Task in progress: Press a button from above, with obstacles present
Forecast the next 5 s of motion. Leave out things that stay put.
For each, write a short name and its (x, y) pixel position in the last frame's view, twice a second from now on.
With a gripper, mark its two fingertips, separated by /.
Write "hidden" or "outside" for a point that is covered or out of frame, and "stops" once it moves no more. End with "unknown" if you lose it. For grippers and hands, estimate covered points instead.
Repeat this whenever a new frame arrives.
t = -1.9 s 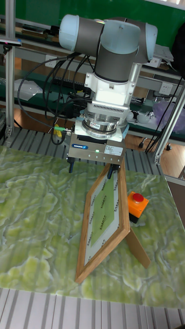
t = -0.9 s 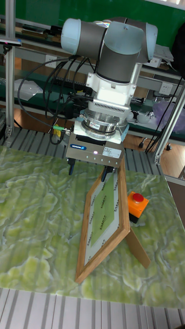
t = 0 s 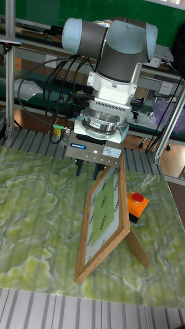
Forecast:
black two-finger gripper: (77, 176)/(94, 180) (83, 177)/(91, 179) (86, 177)/(92, 178) (88, 177)/(93, 178) (87, 177)/(92, 178) (86, 177)/(91, 178) (86, 170)/(91, 171) (97, 160)/(102, 161) (108, 155)/(113, 156) (111, 152)/(116, 153) (112, 150)/(117, 151)

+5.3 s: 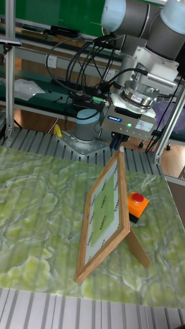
black two-finger gripper: (111, 149)/(116, 150) (119, 152)/(124, 153) (127, 156)/(132, 157) (132, 159)/(137, 161) (130, 160)/(135, 161) (131, 160)/(136, 161) (139, 162)/(144, 163) (153, 166)/(158, 167) (158, 178)/(163, 178) (157, 184)/(161, 185) (154, 188)/(158, 189)

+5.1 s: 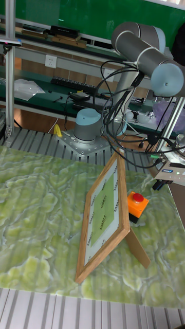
black two-finger gripper: (154, 189)/(158, 190) (151, 192)/(154, 192) (147, 191)/(146, 189) (146, 192)/(144, 190) (147, 193)/(146, 191) (151, 192)/(149, 189) (151, 192)/(149, 189) (149, 193)/(147, 190) (145, 196)/(143, 193) (142, 198)/(140, 195) (141, 198)/(139, 195)

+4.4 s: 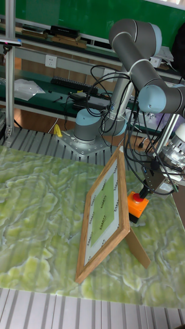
black two-finger gripper: (142, 198)/(140, 195) (141, 198)/(139, 195) (140, 198)/(138, 195) (140, 198)/(138, 195) (139, 198)/(137, 195) (137, 198)/(135, 195) (142, 196)/(140, 193) (148, 192)/(147, 190) (158, 188)/(156, 186) (169, 184)/(168, 182) (180, 178)/(183, 179)

